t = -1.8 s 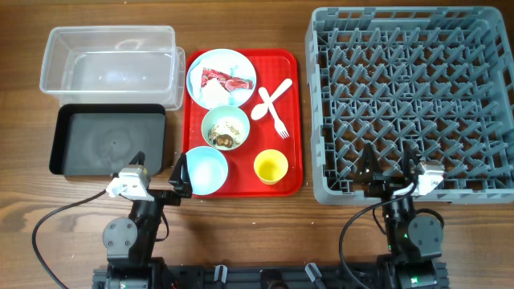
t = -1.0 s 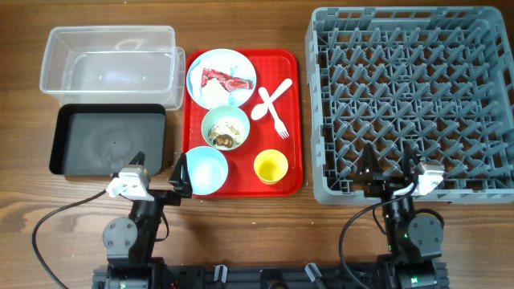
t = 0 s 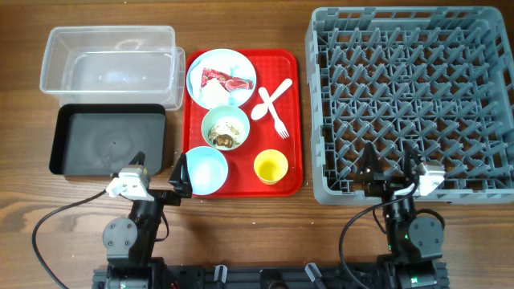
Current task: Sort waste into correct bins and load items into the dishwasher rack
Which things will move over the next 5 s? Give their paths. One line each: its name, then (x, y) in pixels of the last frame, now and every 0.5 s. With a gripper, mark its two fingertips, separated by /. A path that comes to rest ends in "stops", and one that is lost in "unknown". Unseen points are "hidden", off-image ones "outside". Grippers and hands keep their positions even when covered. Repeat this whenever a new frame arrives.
red wrapper: (226, 80) (226, 80) (226, 80) (226, 80) (226, 80) (226, 80) (226, 81) (225, 84) (219, 76) (163, 61) (135, 87)
crumpled white napkin: (214, 69) (214, 69) (214, 69) (214, 69) (214, 69) (214, 69) (214, 69) hidden hidden (149, 42) (118, 65)
robot's left gripper: (143, 153)/(183, 154) (143, 152)/(183, 154) (138, 147)/(179, 149) (136, 92)/(178, 89) (191, 58)/(229, 58) (198, 32)/(239, 32) (209, 73)/(243, 70) (222, 77)/(228, 77) (224, 63)/(224, 63) (162, 38)/(162, 38) (104, 64)/(133, 43)
robot's right gripper: (369, 143)/(407, 146) (371, 142)/(414, 143) (372, 135)/(421, 130) (362, 93)/(412, 87) (331, 101)/(369, 96) (336, 98)/(375, 97) (335, 100)/(374, 100) (331, 102)/(368, 104) stops

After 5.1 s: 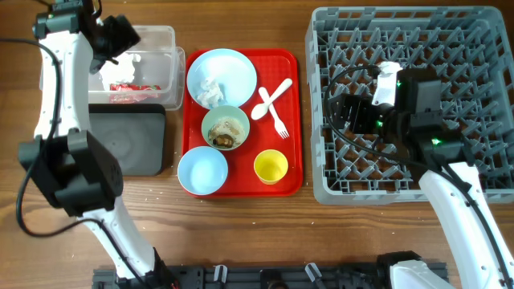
crumpled white napkin: (210, 92) (210, 92) (213, 86) (198, 58) (137, 67) (136, 63) stops
green bowl: (226, 128) (226, 128) (226, 128) (226, 128) (226, 128) (226, 128) (226, 128) (227, 128) (225, 122) (206, 103) (157, 109)
rice and food scraps: (225, 135) (225, 135) (225, 135) (225, 135) (225, 135) (225, 135) (225, 135) (227, 135) (225, 129) (204, 113) (157, 130)
robot's left gripper: (108, 57)/(137, 38) (195, 73)/(227, 66) (218, 87)/(218, 87) (196, 41)/(196, 41) (118, 56)/(152, 43) (203, 81)/(231, 75) (251, 121)/(269, 120) (247, 126)/(261, 126) (249, 127)/(249, 127) (207, 93)/(207, 93) (151, 106)/(151, 106)

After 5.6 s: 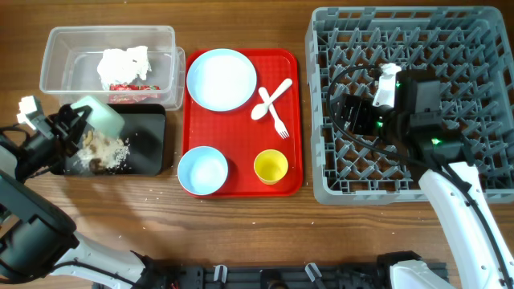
green bowl: (99, 116) (101, 116) (141, 101) (223, 118) (242, 135) (248, 128) stops
yellow cup: (271, 166) (271, 166) (271, 166) (271, 166) (271, 166) (271, 166) (268, 157) (256, 113) (254, 91) (258, 92) (302, 82)
white plastic spoon: (271, 100) (271, 100) (271, 100) (271, 100) (273, 97) (277, 91) stops
robot's left gripper: (90, 108)/(90, 108) (87, 106)/(87, 105) (109, 94)/(109, 94) (252, 124)/(252, 124) (242, 125)/(263, 126) (241, 143)/(262, 142) (260, 165)/(260, 165) (241, 110)/(241, 110) (245, 99)/(245, 98) (253, 104)/(253, 100) (226, 100)/(236, 88)
robot's right gripper: (331, 104)/(368, 108) (332, 104)/(368, 109) (332, 104)/(368, 110) (332, 104)/(368, 110) (332, 104)/(368, 109) (331, 99)/(368, 104) (331, 99)/(368, 104) (298, 95)/(321, 88) (269, 112)/(269, 91) (266, 106)/(266, 94) (308, 92)/(316, 94)

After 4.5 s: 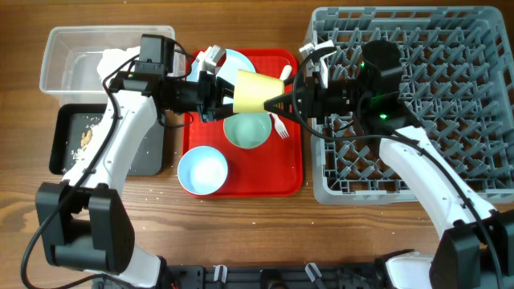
green bowl: (247, 126) (247, 126) (247, 126) (247, 126) (247, 126) (247, 126) (247, 126) (244, 126) (341, 11) (368, 14) (358, 25)
yellow cup: (258, 92) (302, 82) (350, 127) (353, 166) (345, 174) (342, 177) stops
robot's left gripper: (253, 104)/(253, 100) (226, 100)/(236, 88) (180, 104)/(209, 92) (176, 106)/(207, 94) (176, 107)/(207, 95) (139, 95)/(172, 77) (122, 100)/(156, 80) stops
robot's right gripper: (266, 106)/(266, 94) (308, 92)/(316, 94) (351, 131)/(375, 138) (348, 163)/(373, 169) (336, 158)/(366, 164) (280, 91)/(307, 94) (268, 121)/(278, 123) (266, 130)/(267, 130) (381, 10)/(381, 10) (382, 16)/(383, 16) (372, 26)/(372, 26)

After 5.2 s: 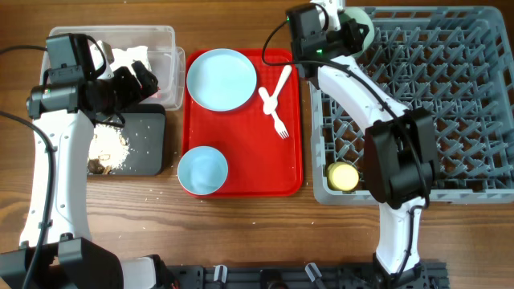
green bowl: (354, 29) (339, 53) (333, 59) stops
light blue plate: (222, 79) (222, 79) (222, 79) (222, 79) (225, 81) (269, 42) (336, 31) (381, 45) stops
robot's right gripper: (366, 29)/(367, 28) (325, 47)/(343, 36) (263, 46)/(303, 40) (242, 95)/(261, 102) (249, 106)/(249, 106) (307, 41)/(307, 42) (446, 24)/(447, 24) (406, 41)/(419, 38) (350, 18)/(399, 12) (230, 130)/(250, 128) (225, 160)/(231, 159)

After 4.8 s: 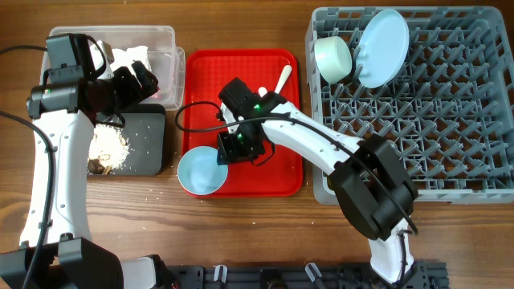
light blue bowl: (202, 170) (210, 161) (331, 59) hidden (367, 87) (365, 90) (344, 110) stops
robot's right gripper: (221, 162)/(232, 161) (232, 162)/(232, 162) (373, 66)/(373, 66) (390, 79)/(390, 79) (385, 83)/(386, 83) (376, 85)/(377, 84) (336, 104)/(355, 89) (295, 90)/(324, 73) (241, 83)/(263, 84) (267, 84)/(284, 91) (271, 96)/(284, 102)

